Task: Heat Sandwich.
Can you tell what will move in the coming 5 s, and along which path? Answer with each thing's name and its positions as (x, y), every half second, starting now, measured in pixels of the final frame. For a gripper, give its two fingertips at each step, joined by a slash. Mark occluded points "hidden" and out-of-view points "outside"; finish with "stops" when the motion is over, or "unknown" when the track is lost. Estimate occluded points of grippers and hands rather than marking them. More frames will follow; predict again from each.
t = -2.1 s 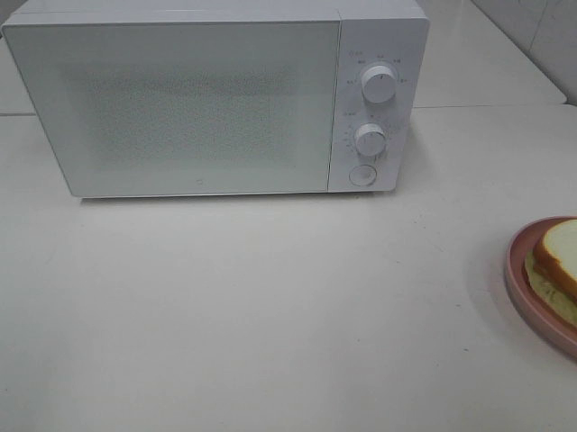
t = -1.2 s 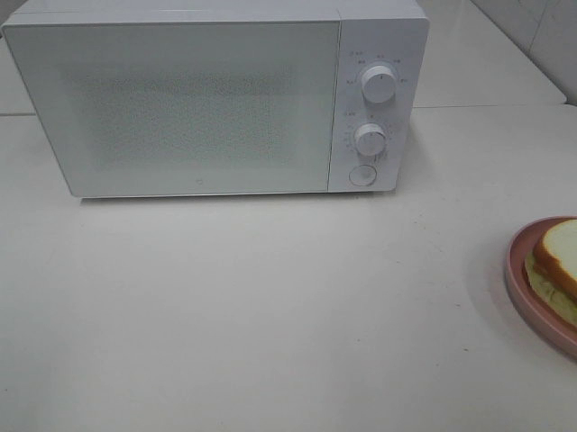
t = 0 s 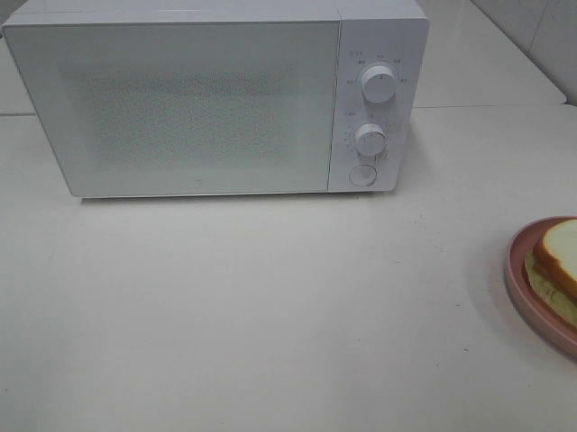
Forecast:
black robot gripper: outside outside outside outside outside outside outside (458, 102)/(462, 88) (408, 133)/(412, 120) (372, 181)/(377, 170) (366, 204)/(371, 197)

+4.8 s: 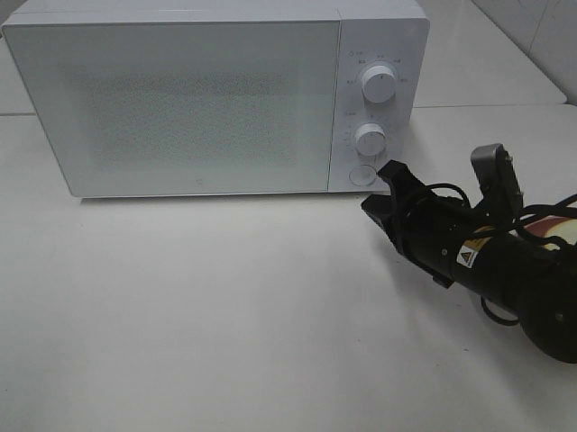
white microwave door: (185, 110) (185, 110) (185, 110) (185, 110) (185, 110) (185, 110) (185, 110) (185, 110) (185, 110) (179, 130) (145, 162)
black robot gripper: (363, 207)/(369, 199) (369, 198)/(373, 191) (354, 170)/(358, 163) (362, 188)/(365, 182) (357, 178)/(359, 172) (353, 178)/(356, 172) stops

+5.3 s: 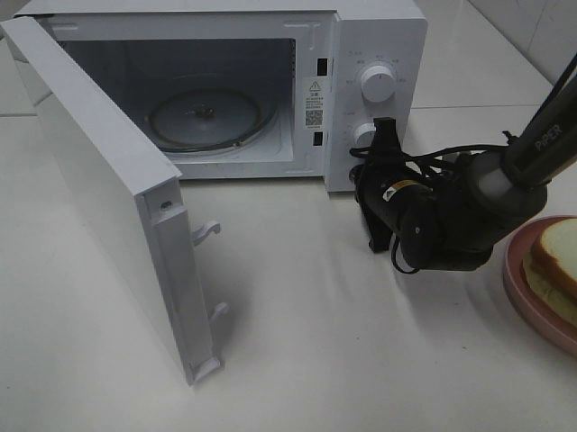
black robot gripper: (352, 176)/(354, 170) (354, 177)/(357, 171) (369, 176)/(373, 170) (390, 170)/(395, 163) (388, 170)/(393, 158) (403, 193)/(412, 183) (448, 234)/(504, 211) (469, 250)/(567, 220) (489, 242)/(574, 220) (505, 248)/(575, 231) (493, 273)/(567, 262)

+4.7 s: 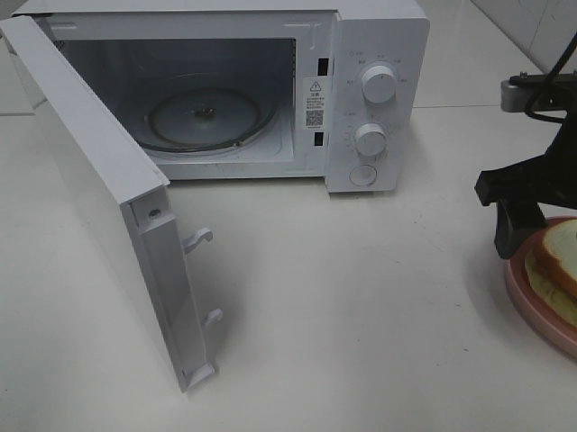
pink plate with sandwich: (575, 286) (575, 286) (575, 286) (575, 286) (575, 291) (575, 290) (575, 286) (575, 275) (575, 261) hidden (565, 224)
black robot gripper: (505, 258)/(575, 245) (482, 285)/(559, 276) (477, 307)/(545, 297) (478, 325)/(539, 311) (504, 324)/(532, 314) (517, 323)/(534, 312) (528, 322)/(546, 309) (538, 307)/(555, 294) (551, 293)/(567, 282) outside (529, 287)/(541, 275)

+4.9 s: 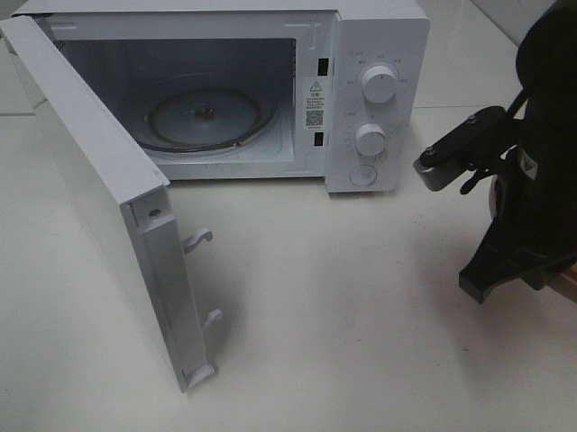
pink plate with sandwich: (573, 227) (532, 214) (464, 224) (379, 227) (314, 207) (275, 192) (238, 172) (207, 136) (199, 112) (202, 95) (210, 85)
black robot gripper: (537, 289)/(550, 276) (497, 279)/(508, 268) (441, 294)/(451, 283) (402, 294)/(410, 282) (375, 264)/(382, 251) (336, 240)/(343, 229) (298, 213)/(304, 202) (262, 169)/(267, 159) (238, 142)/(243, 133) (236, 126)/(240, 117) (239, 114)/(243, 105)

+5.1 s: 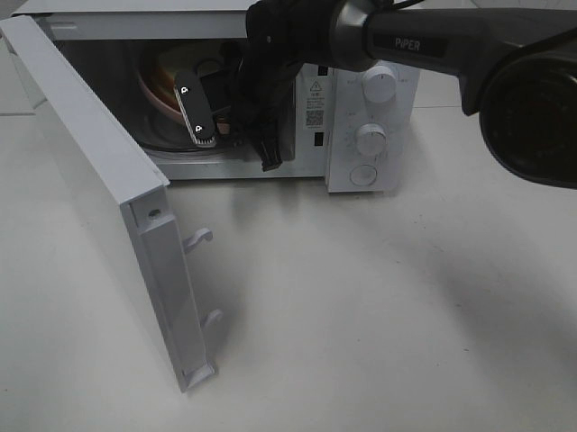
pink plate with sandwich: (212, 83) (217, 88) (219, 105) (217, 110) stops
black robot gripper: (240, 112)/(243, 104) (243, 119)/(247, 110) (244, 146)/(249, 118) (243, 166)/(252, 123) (246, 166)/(257, 123) (238, 184)/(249, 138) (245, 208)/(259, 159) (275, 227)/(297, 177) (322, 224)/(358, 177) (371, 189)/(425, 150) (453, 170)/(505, 153)

